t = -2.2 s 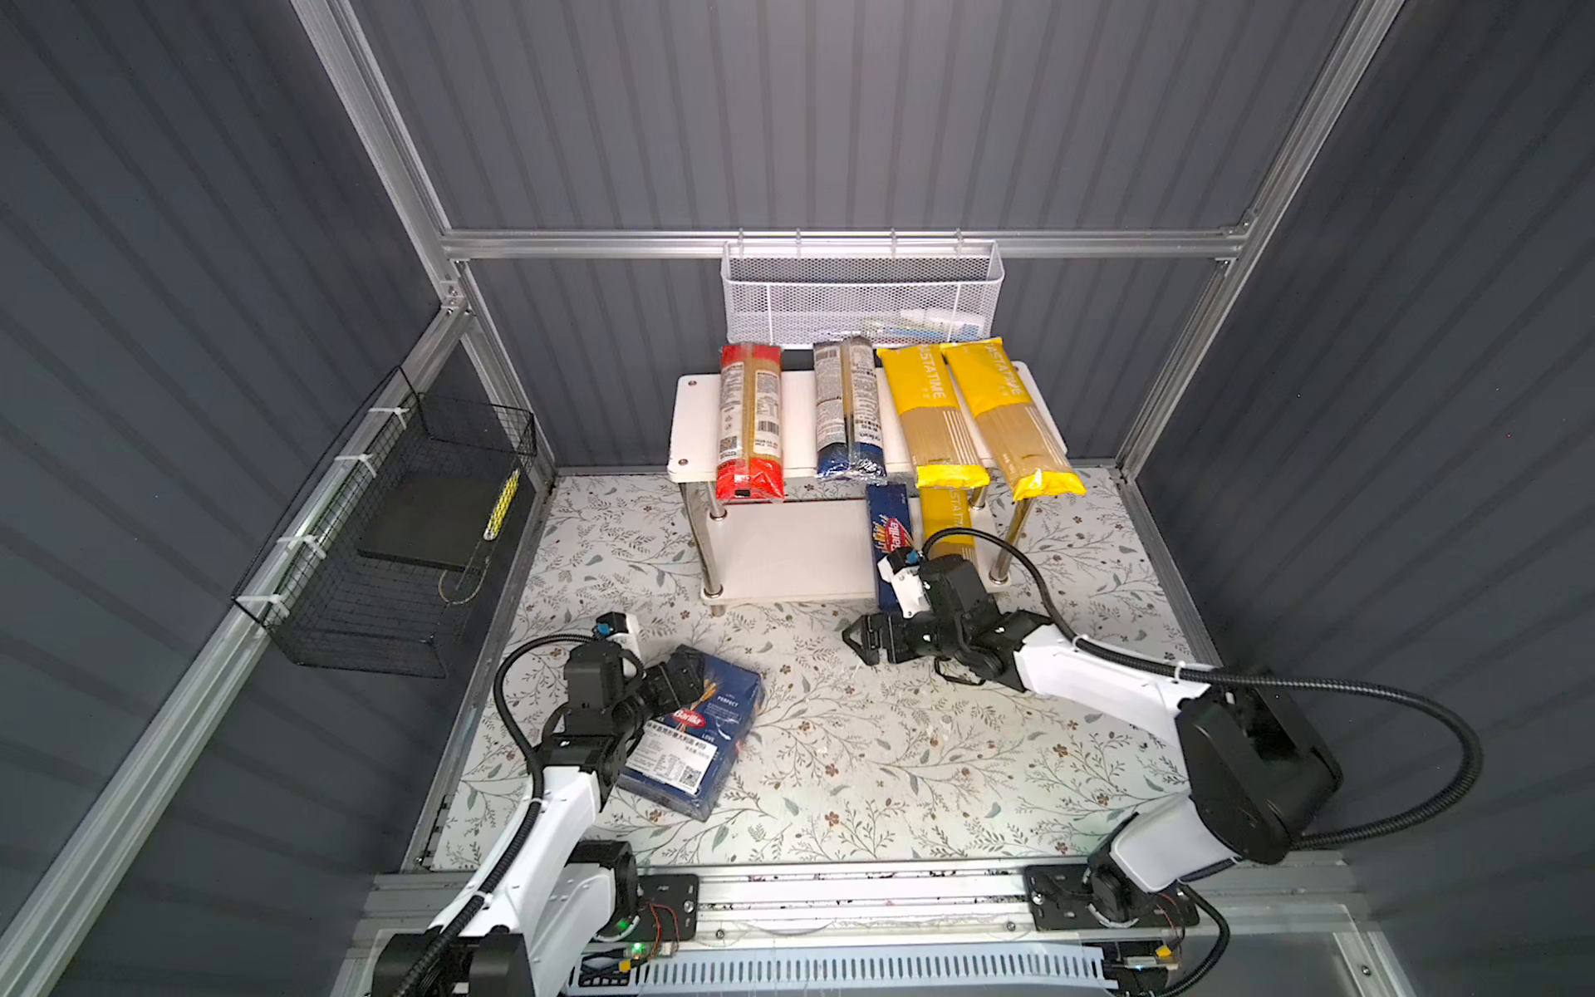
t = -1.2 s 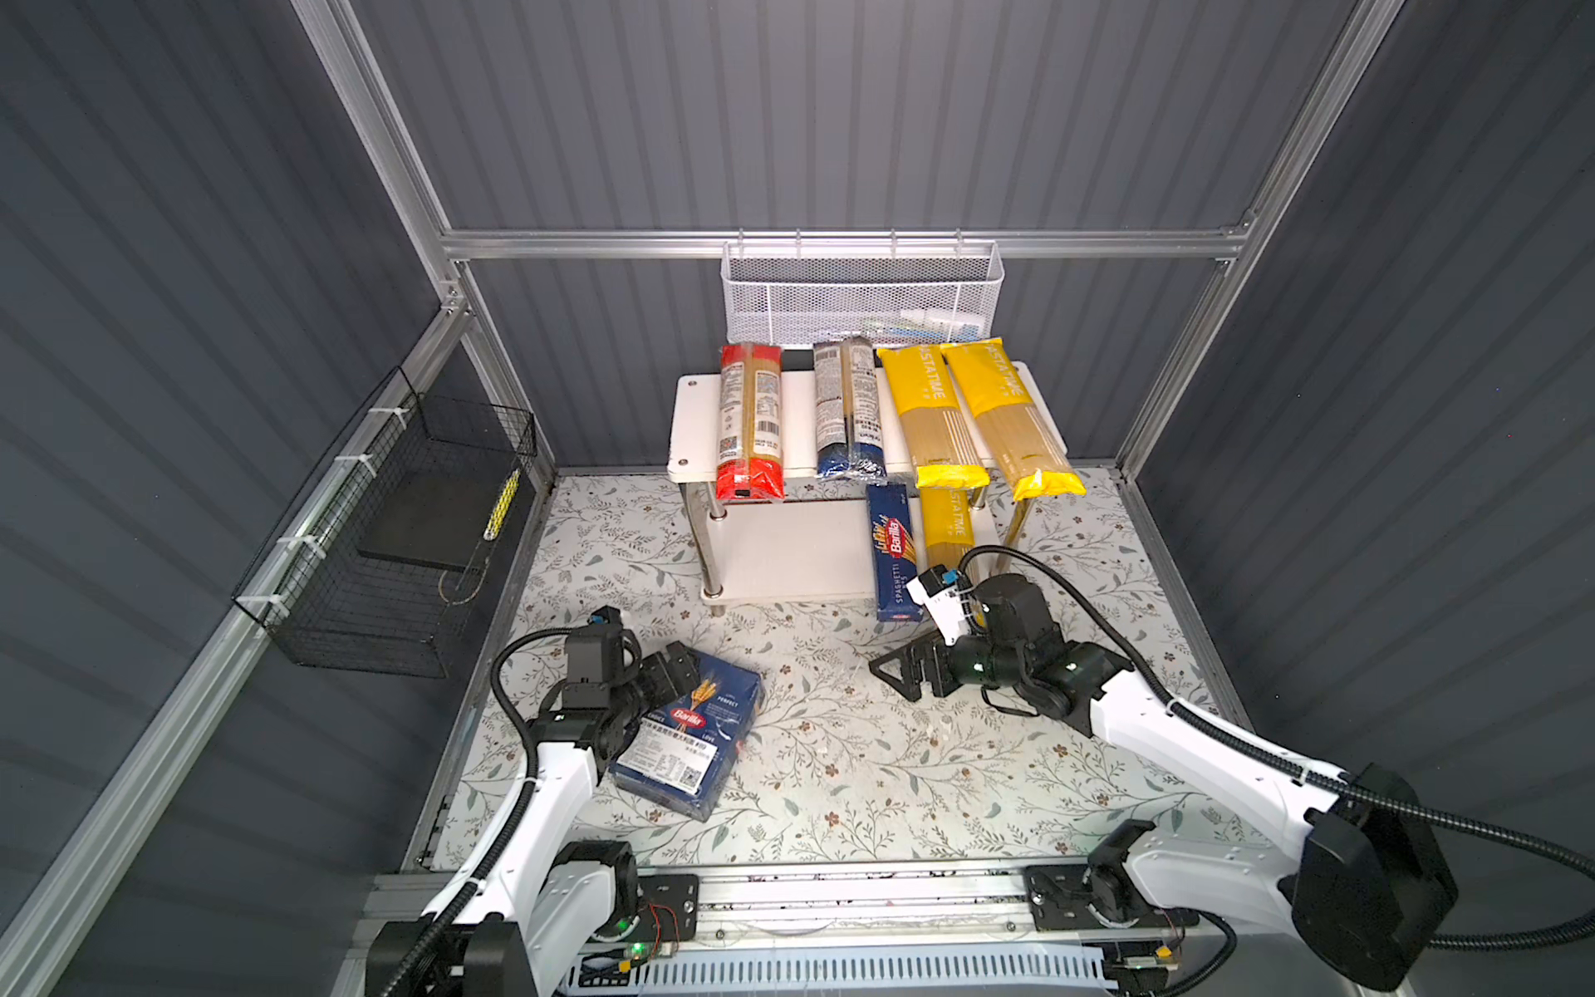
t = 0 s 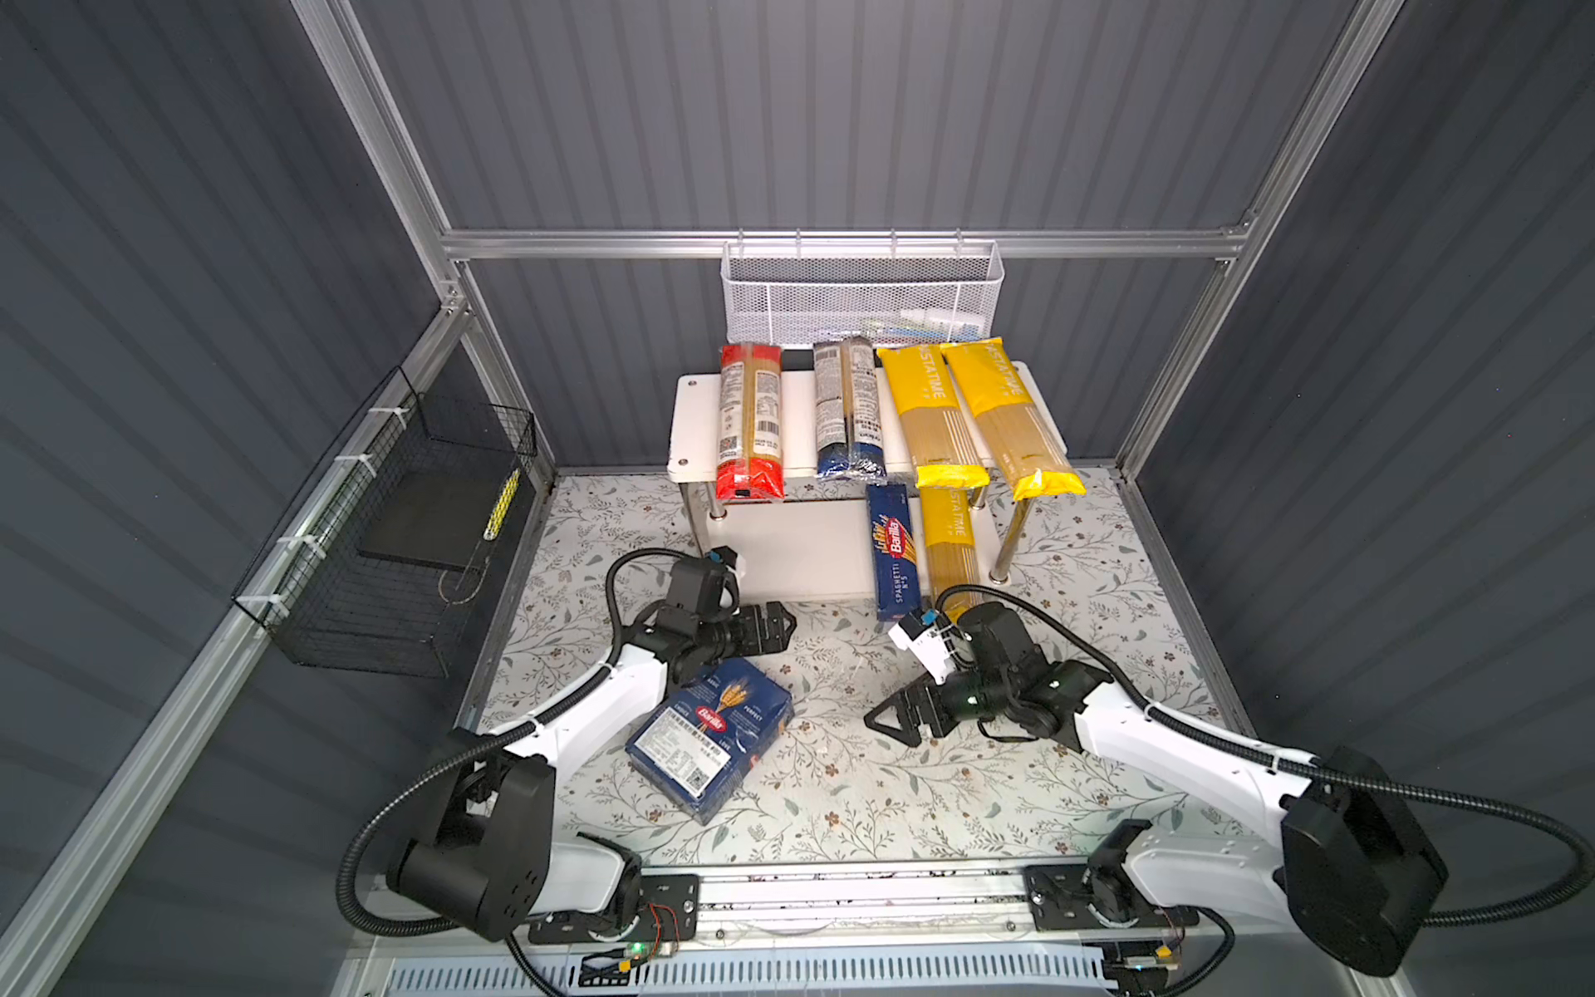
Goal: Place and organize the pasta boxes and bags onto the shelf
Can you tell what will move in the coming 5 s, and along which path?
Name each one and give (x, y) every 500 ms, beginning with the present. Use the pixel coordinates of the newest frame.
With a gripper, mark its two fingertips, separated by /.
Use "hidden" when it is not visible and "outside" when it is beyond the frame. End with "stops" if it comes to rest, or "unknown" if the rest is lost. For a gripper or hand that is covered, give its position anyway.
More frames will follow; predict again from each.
large blue pasta box: (710, 735) (712, 736) (720, 738) (727, 737) (731, 735) (733, 735) (733, 735) (735, 733) (737, 731) (743, 726) (750, 720)
left gripper: (790, 643)/(788, 611) (764, 650)/(757, 615) (777, 658)/(769, 621) (744, 684)/(742, 645) (703, 739)/(715, 704) (693, 760)/(708, 725) (702, 756)/(714, 719) (707, 755)/(720, 718) (714, 753)/(720, 714) (726, 747)/(727, 708) (735, 740)/(730, 700)
right gripper: (912, 745)/(865, 720) (920, 741)/(872, 712) (918, 734)/(870, 704) (870, 708)/(826, 688) (823, 706)/(784, 691) (805, 713)/(770, 700) stops

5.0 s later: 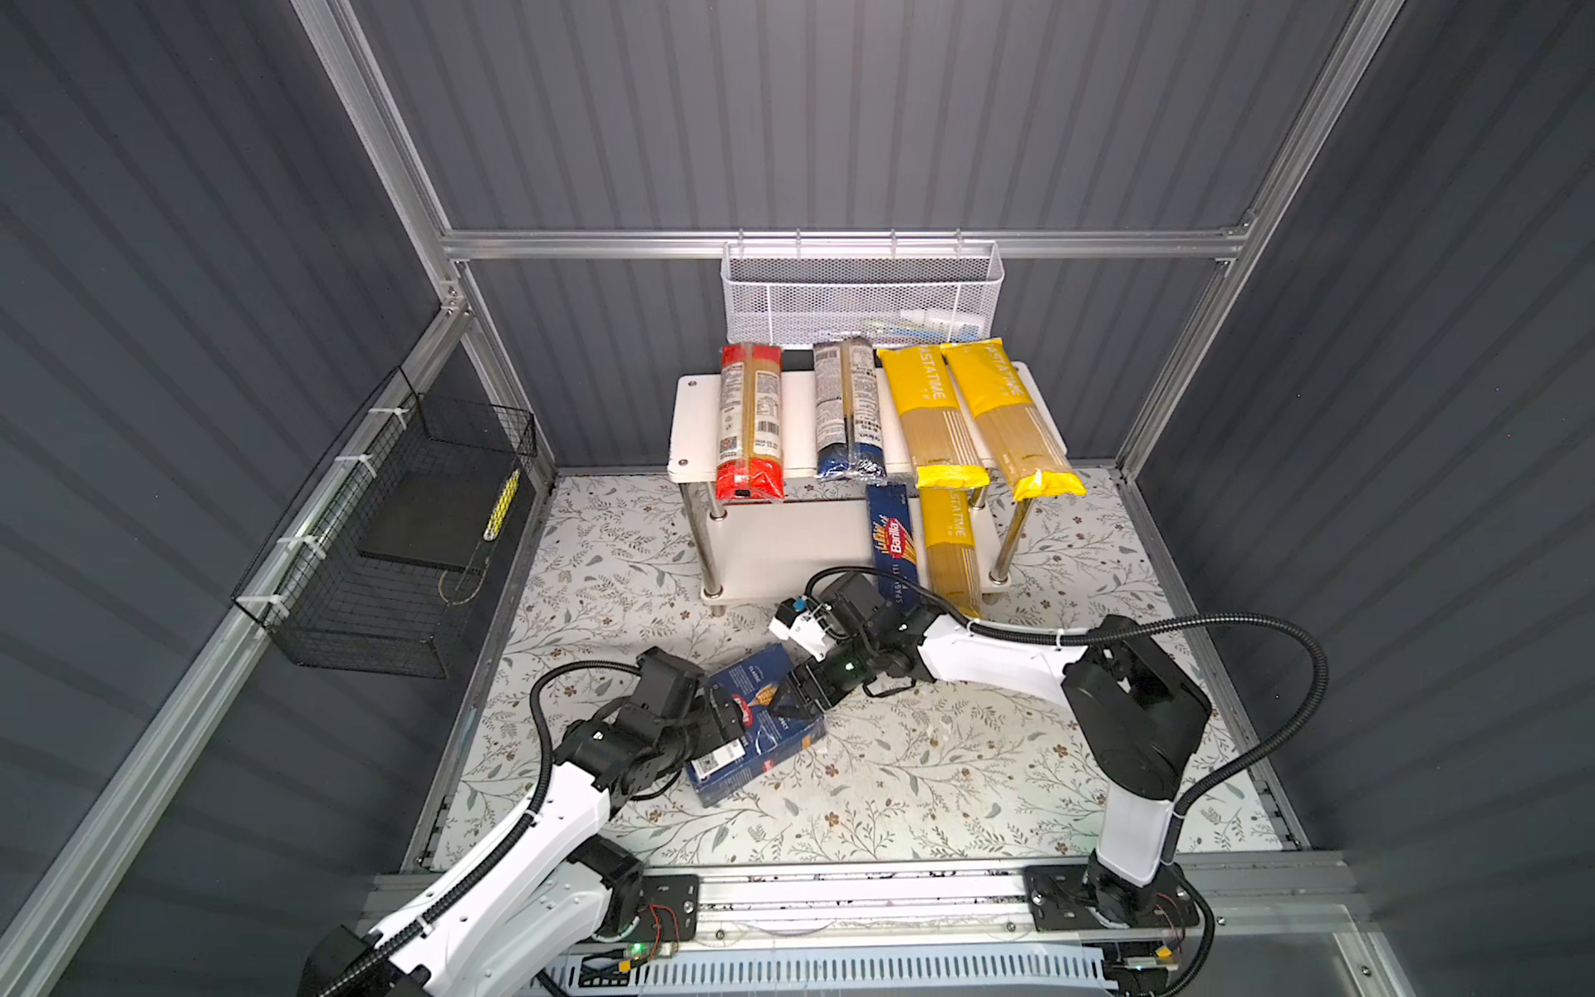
large blue pasta box: (750, 720) (760, 703) (771, 672) (782, 644) (794, 624) (804, 606) (806, 594) (807, 580) stops
left gripper: (735, 740)/(730, 700) (748, 720)/(738, 683) (759, 689)/(749, 650) (769, 652)/(763, 612) (779, 613)/(783, 574) (791, 597)/(795, 559) (795, 592)/(794, 553) (799, 584)/(795, 545) (805, 570)/(799, 532) stops
right gripper: (807, 718)/(773, 708) (825, 718)/(785, 705) (830, 693)/(793, 676) (837, 676)/(803, 655) (846, 671)/(815, 648) (852, 658)/(822, 634) (854, 641)/(825, 616) (852, 617)/(825, 591) (849, 596)/(823, 568) (844, 587)/(819, 557) (849, 581)/(824, 552)

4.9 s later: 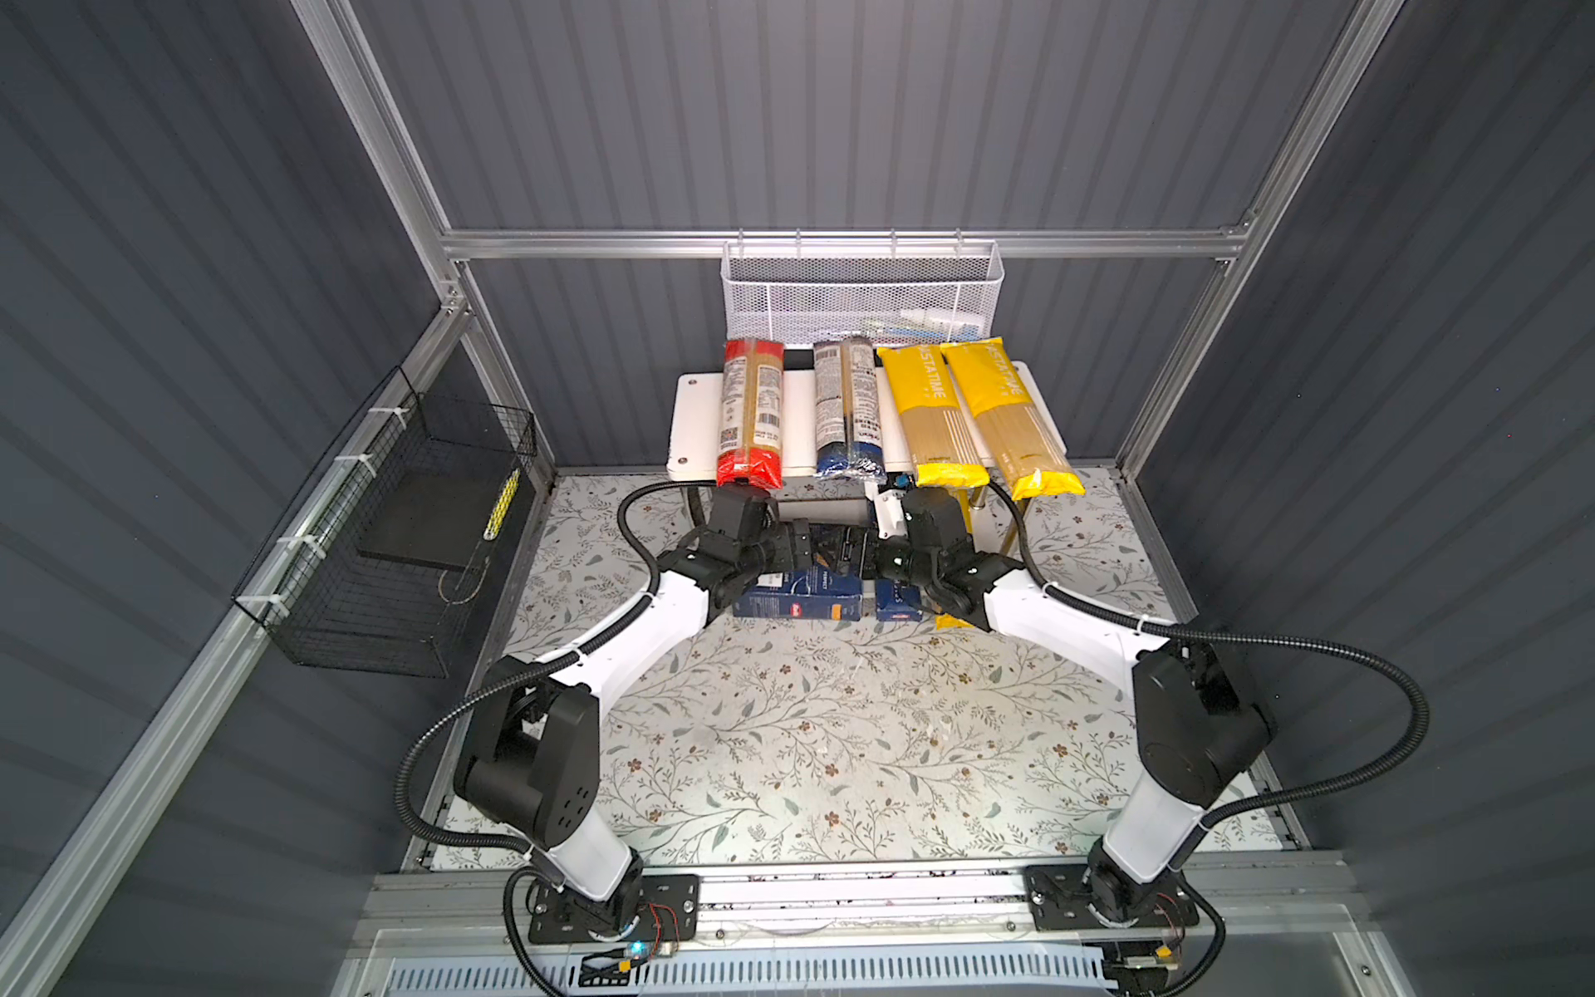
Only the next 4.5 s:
left gripper: (807, 563)/(802, 526) (793, 586)/(790, 543) (768, 611)/(762, 568) (745, 637)/(736, 595) (723, 663)/(710, 621) (720, 666)/(709, 622) (717, 666)/(707, 622) (713, 658)/(703, 616) (571, 668)/(553, 638) (591, 665)/(578, 633)
right gripper: (842, 573)/(817, 543) (875, 613)/(852, 586) (856, 632)/(825, 606) (828, 651)/(792, 627) (800, 670)/(758, 648) (793, 655)/(751, 633) (793, 643)/(751, 620) (817, 643)/(778, 616) (945, 633)/(930, 593) (1037, 633)/(1044, 596)

